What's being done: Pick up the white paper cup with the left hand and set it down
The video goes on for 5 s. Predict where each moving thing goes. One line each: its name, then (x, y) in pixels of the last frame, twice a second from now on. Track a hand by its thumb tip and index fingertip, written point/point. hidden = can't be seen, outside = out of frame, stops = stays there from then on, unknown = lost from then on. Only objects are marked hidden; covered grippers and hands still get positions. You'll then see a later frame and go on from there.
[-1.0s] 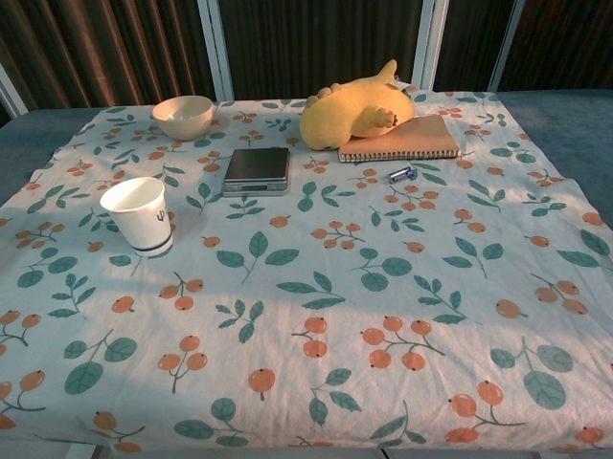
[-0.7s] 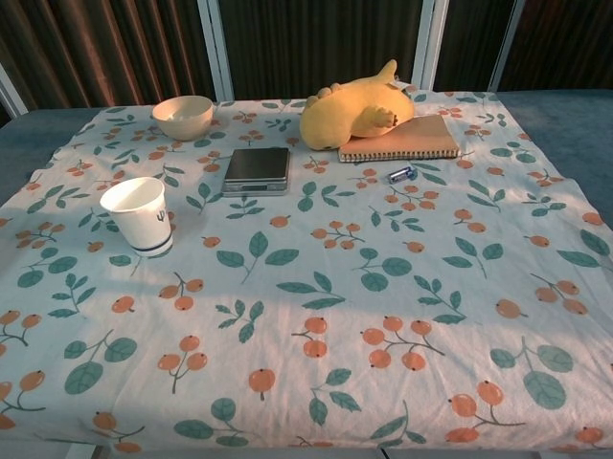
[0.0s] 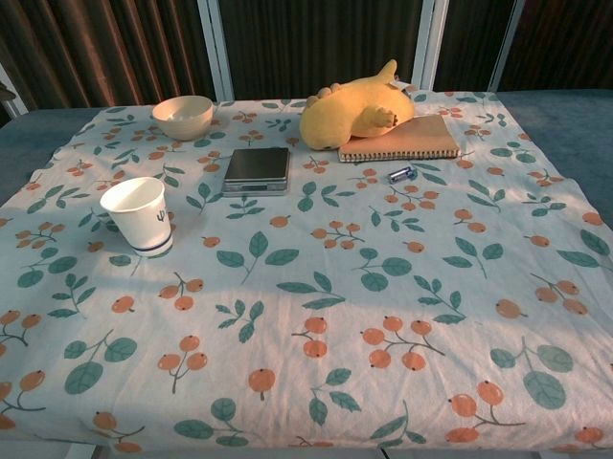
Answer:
white paper cup: (140, 216) (140, 216) (140, 216) (142, 215) (146, 213) (165, 202) (189, 189) (156, 205) (158, 209) stops
left robot hand: (0, 167)/(15, 97) (74, 214)/(137, 147) (136, 235)/(199, 179) (131, 228)/(192, 181) (137, 221)/(186, 186) (157, 208)/(191, 180) (177, 190)/(197, 165) (142, 204)/(161, 180) (130, 216)/(162, 159) (137, 216)/(184, 158) (148, 228)/(201, 178)

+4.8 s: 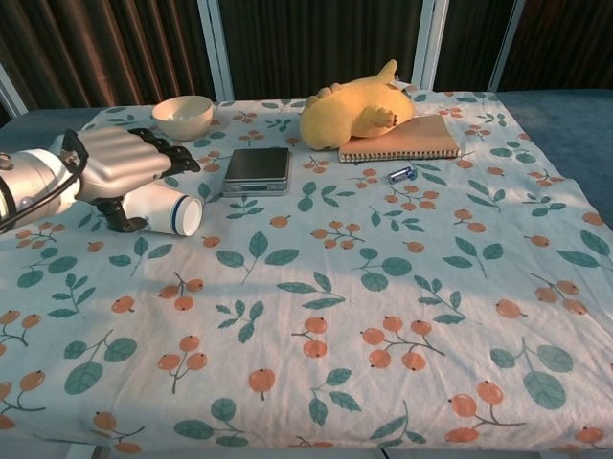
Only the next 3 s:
white paper cup: (161, 208) (161, 208) (162, 206) (163, 182) (156, 179) (147, 198) (148, 205)
left robot hand: (147, 223)/(199, 170) (151, 235)/(203, 189) (157, 230)/(196, 195) (166, 195)/(188, 157) (159, 186)/(167, 145) (142, 195)/(139, 154) (131, 179)/(134, 127)

